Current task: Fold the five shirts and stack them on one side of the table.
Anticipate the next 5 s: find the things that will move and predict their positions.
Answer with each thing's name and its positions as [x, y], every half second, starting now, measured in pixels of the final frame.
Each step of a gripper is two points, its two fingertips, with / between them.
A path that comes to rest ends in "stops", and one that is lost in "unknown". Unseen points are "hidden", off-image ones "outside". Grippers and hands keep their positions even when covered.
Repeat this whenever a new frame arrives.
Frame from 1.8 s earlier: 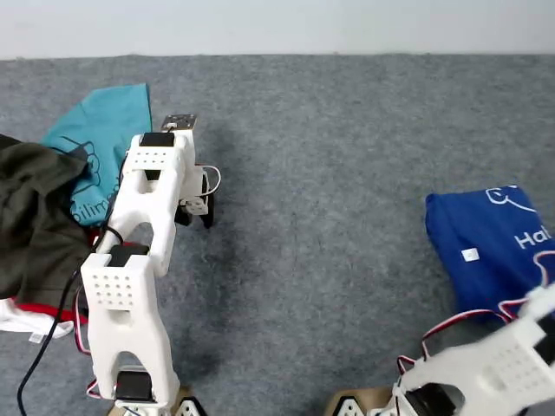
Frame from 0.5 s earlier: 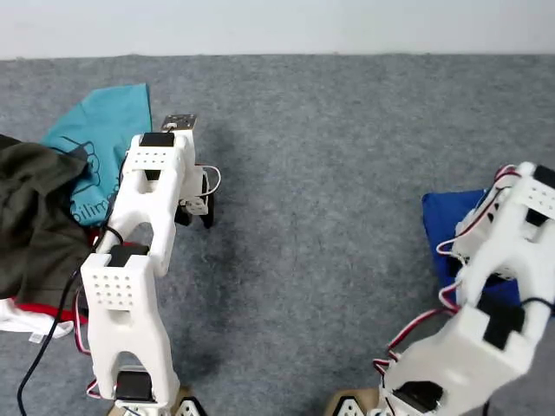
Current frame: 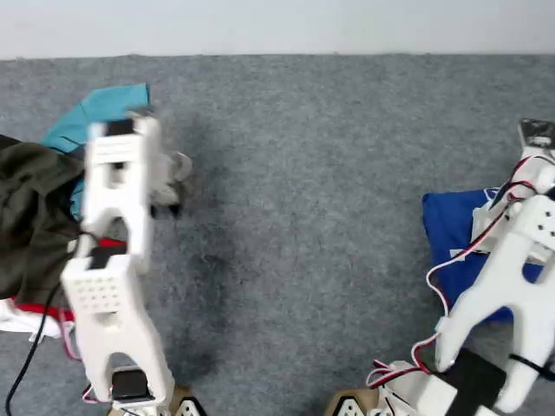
dark olive T-shirt: [33, 221] [33, 221] [33, 221] [33, 221] [35, 220] [40, 212] [74, 198] [128, 185] [159, 180] [154, 186] [152, 189]
left gripper: [153, 216]/[176, 216] [10, 221]/[33, 211] outside outside [6, 245]/[12, 243] [42, 210]/[49, 208] [120, 147]/[128, 146] [210, 81]/[220, 81] [267, 77]/[277, 78] [273, 165]/[281, 168] [269, 203]/[278, 207]
right gripper: [493, 255]/[482, 250] [472, 274]/[462, 270] [472, 274]/[462, 270] [472, 274]/[462, 270] [472, 274]/[462, 270] [469, 277]/[459, 274] [466, 281]/[456, 278] [464, 284]/[454, 280] [462, 287]/[452, 283] [458, 291]/[448, 288] [456, 293]/[447, 289]

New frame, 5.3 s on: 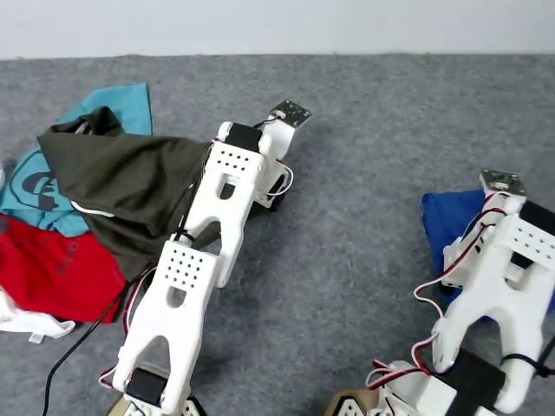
dark olive T-shirt: [152, 189] [149, 188] [132, 169] [224, 149] [280, 153] [206, 146] [161, 149] [152, 149] [159, 146] [166, 140] [191, 142]
left gripper: [262, 205]/[274, 210] [250, 192]/[256, 194] [211, 115]/[218, 117] [297, 65]/[306, 66] [222, 63]/[230, 65] [91, 70]/[100, 70] [35, 80]/[43, 80] [24, 82]/[31, 82] [53, 83]/[60, 83] [64, 81]/[71, 81] [96, 85]/[103, 85]
right gripper: [456, 293]/[447, 289] [456, 293]/[447, 289] [456, 293]/[447, 289] [456, 293]/[447, 289] [450, 288]/[439, 285] [406, 264]/[387, 264] [300, 230]/[283, 242] [225, 218]/[211, 232] [205, 218]/[196, 226] [251, 172]/[245, 177] [319, 119]/[312, 123]

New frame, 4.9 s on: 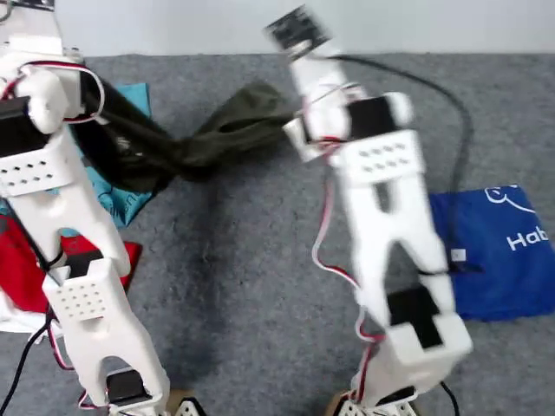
dark olive T-shirt: [177, 139] [247, 156] [271, 139] [282, 178] [277, 206] [272, 234] [268, 219] [268, 137] [277, 128] [276, 157] [279, 213]
left gripper: [74, 81]/[81, 81] [184, 97]/[191, 99] [169, 29]/[177, 29] [50, 29]/[39, 31] [79, 68]/[76, 69] [108, 107]/[112, 107] [123, 111]/[133, 111] [120, 64]/[128, 65] [138, 90]/[145, 91] [128, 158]/[136, 159] [121, 211]/[129, 212]
right gripper: [302, 114]/[295, 119] [390, 138]/[382, 141] [425, 111]/[416, 114] [512, 121]/[501, 127] [467, 147]/[458, 152] [423, 173]/[414, 177] [397, 158]/[389, 162] [400, 81]/[391, 84] [396, 76]/[388, 80] [407, 148]/[399, 152] [404, 247]/[396, 250]

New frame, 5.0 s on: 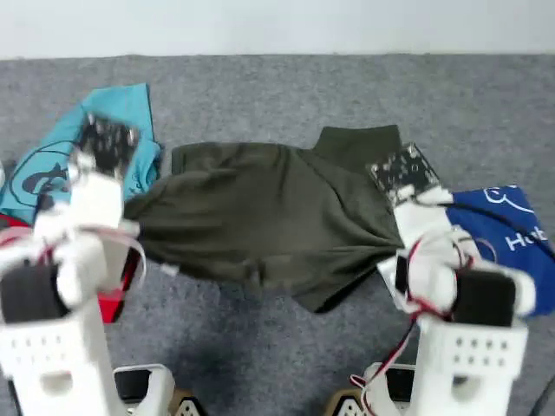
dark olive T-shirt: [279, 213] [278, 228] [275, 227] [277, 219] [281, 210] [283, 203] [282, 199] stops
left gripper: [121, 211]/[129, 212] [125, 250]/[132, 252] [141, 226]/[148, 228] [167, 188]/[174, 190] [181, 172]/[188, 174] [179, 164]/[188, 167] [172, 159]/[184, 162] [163, 151]/[178, 152] [151, 170]/[167, 170] [145, 208]/[161, 210] [145, 227]/[156, 229]
right gripper: [404, 247]/[396, 250] [402, 262]/[394, 266] [393, 242]/[385, 245] [382, 209]/[375, 213] [375, 185]/[368, 189] [375, 173]/[366, 176] [382, 169]/[369, 172] [404, 171]/[386, 171] [415, 194]/[395, 194] [413, 228]/[393, 228] [409, 240]/[389, 240]

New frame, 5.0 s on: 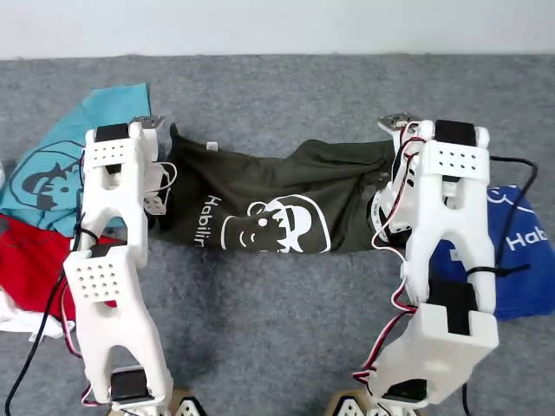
dark olive T-shirt: [281, 197] [281, 197] [281, 199] [281, 204] [281, 208] [280, 221] [278, 236] [271, 255] [267, 267] stops
left gripper: [145, 227]/[156, 229] [145, 228]/[154, 229] [146, 229]/[153, 231] [146, 230]/[153, 232] [146, 232]/[153, 233] [143, 238]/[150, 240] [137, 254]/[144, 256] [125, 273]/[132, 275] [117, 285]/[125, 287] [109, 279]/[123, 280] [97, 264]/[120, 263]
right gripper: [409, 240]/[389, 240] [396, 244]/[384, 246] [392, 253]/[384, 255] [395, 265]/[387, 267] [397, 277]/[390, 279] [397, 300]/[390, 303] [396, 317]/[389, 320] [391, 331]/[383, 333] [387, 341]/[379, 342] [395, 345]/[381, 347] [415, 328]/[395, 327]

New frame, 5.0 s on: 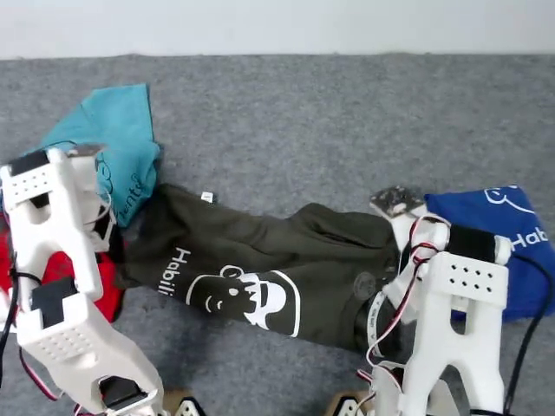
dark olive T-shirt: [265, 270] [265, 270] [265, 270] [266, 270] [273, 270] [277, 270] [281, 271] stops
left gripper: [97, 263]/[120, 262] [137, 222]/[159, 226] [151, 210]/[172, 216] [152, 212]/[173, 218] [152, 212]/[173, 218] [165, 221]/[181, 226] [183, 235]/[194, 238] [200, 247]/[206, 250] stops
right gripper: [416, 326]/[396, 324] [411, 309]/[392, 312] [397, 302]/[378, 306] [388, 305]/[370, 310] [400, 300]/[383, 303] [404, 282]/[387, 285] [405, 257]/[387, 261] [403, 233]/[384, 238] [368, 224]/[350, 231] [393, 221]/[374, 221] [396, 226]/[376, 223]

